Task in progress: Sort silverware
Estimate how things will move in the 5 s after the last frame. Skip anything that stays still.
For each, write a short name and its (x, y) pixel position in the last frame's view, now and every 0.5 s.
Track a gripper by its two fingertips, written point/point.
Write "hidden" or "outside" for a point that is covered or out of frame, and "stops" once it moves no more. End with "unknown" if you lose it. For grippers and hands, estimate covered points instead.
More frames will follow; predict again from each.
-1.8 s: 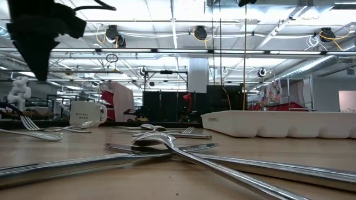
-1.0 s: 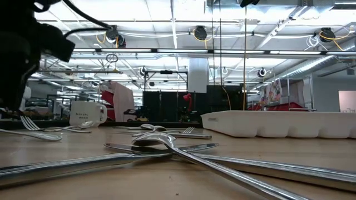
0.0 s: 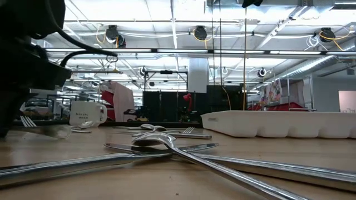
silver fork: (17, 128) (58, 107) (141, 25) (168, 2) hidden hidden hidden hidden hidden hidden hidden
robot's left gripper: outside (38, 122)/(38, 122) (150, 30)/(150, 30) outside outside outside outside outside outside outside outside
robot's right gripper: (244, 2)/(243, 7) (241, 2)/(240, 6) (231, 11)/(231, 16) (211, 8)/(210, 16) outside outside/(197, 8) outside/(191, 12) outside/(187, 9) outside/(186, 4) outside outside

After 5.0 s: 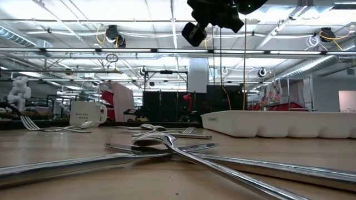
silver fork: hidden (192, 2) (193, 13) hidden (233, 73) (234, 91) (229, 103) (226, 108) hidden hidden hidden
robot's left gripper: outside outside outside outside (191, 13)/(192, 10) (178, 36)/(179, 33) (169, 48)/(170, 46) (163, 55)/(164, 52) (163, 55)/(163, 53) (158, 59)/(159, 57) (117, 78)/(120, 78)
robot's right gripper: outside (188, 12)/(188, 12) (192, 30)/(192, 30) (207, 55)/(207, 56) (229, 72)/(229, 72) (228, 94)/(228, 94) (222, 102)/(222, 102) (219, 111)/(219, 111) (218, 116)/(217, 119) (213, 102)/(211, 107) (208, 66)/(207, 70)

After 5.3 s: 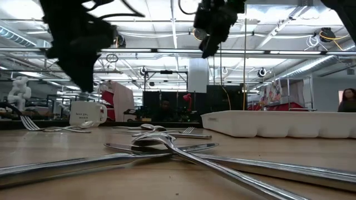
silver fork: (168, 132) (168, 132) (168, 132) (168, 132) (168, 132) (168, 131) (189, 115) (216, 96) (242, 76) (242, 81) (235, 92)
silver spoon: (146, 131) (146, 131) (146, 131) (146, 131) (146, 131) (146, 131) (144, 131) (141, 131) (138, 131) stops
robot's left gripper: (86, 92)/(90, 92) (58, 100)/(62, 101) (57, 100)/(61, 101) (60, 99)/(64, 100) (61, 99)/(65, 100) (64, 97)/(68, 99) (67, 96)/(71, 98) (68, 96)/(72, 97) stops
robot's right gripper: (205, 51)/(201, 57) (172, 72)/(167, 74) (175, 114)/(173, 114) (185, 117)/(187, 119) (185, 128)/(187, 129) (187, 131)/(187, 131) (191, 110)/(191, 110) (210, 79)/(210, 79) (247, 57)/(247, 57) (251, 77)/(251, 77) (226, 83)/(226, 83)

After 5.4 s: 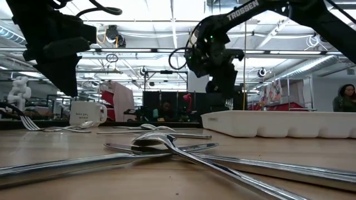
robot's left gripper: (70, 95)/(74, 97) (73, 94)/(77, 95) (74, 93)/(78, 95) (84, 90)/(89, 91) (88, 91)/(92, 92) (88, 90)/(92, 92) (91, 90)/(94, 92) (95, 91)/(99, 92) (99, 91)/(102, 92) (103, 90)/(107, 91) (152, 72)/(156, 68)
robot's right gripper: (230, 99)/(230, 99) (228, 104)/(227, 105) (231, 68)/(230, 72) (303, 27)/(305, 34) outside outside outside outside outside outside (278, 22)/(278, 22)

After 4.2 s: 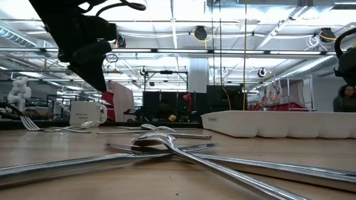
robot's left gripper: (101, 90)/(104, 92) (111, 88)/(115, 89) (185, 34)/(187, 30) outside outside outside outside outside outside outside outside
robot's right gripper: outside (350, 97)/(350, 97) outside outside outside outside outside outside outside outside outside

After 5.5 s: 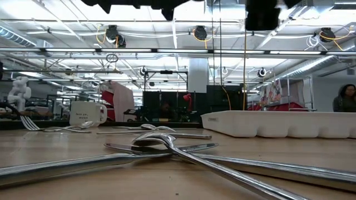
silver spoon: hidden (241, 24) (246, 41) (246, 77) (242, 95) (244, 103) (247, 105) (248, 105) (248, 105) (249, 104) (251, 103)
robot's left gripper: outside (199, 24)/(199, 24) (224, 37)/(224, 36) (229, 68)/(229, 68) (225, 88)/(225, 88) (233, 89)/(233, 88) (237, 92)/(237, 92) (238, 92)/(238, 91) (238, 92)/(238, 92) (239, 91)/(239, 91) (241, 89)/(241, 89)
robot's right gripper: outside outside outside outside outside/(284, 3) outside/(278, 12) outside/(276, 13) (267, 57)/(274, 65) (248, 84)/(252, 87) (240, 88)/(244, 91) (240, 94)/(243, 97)

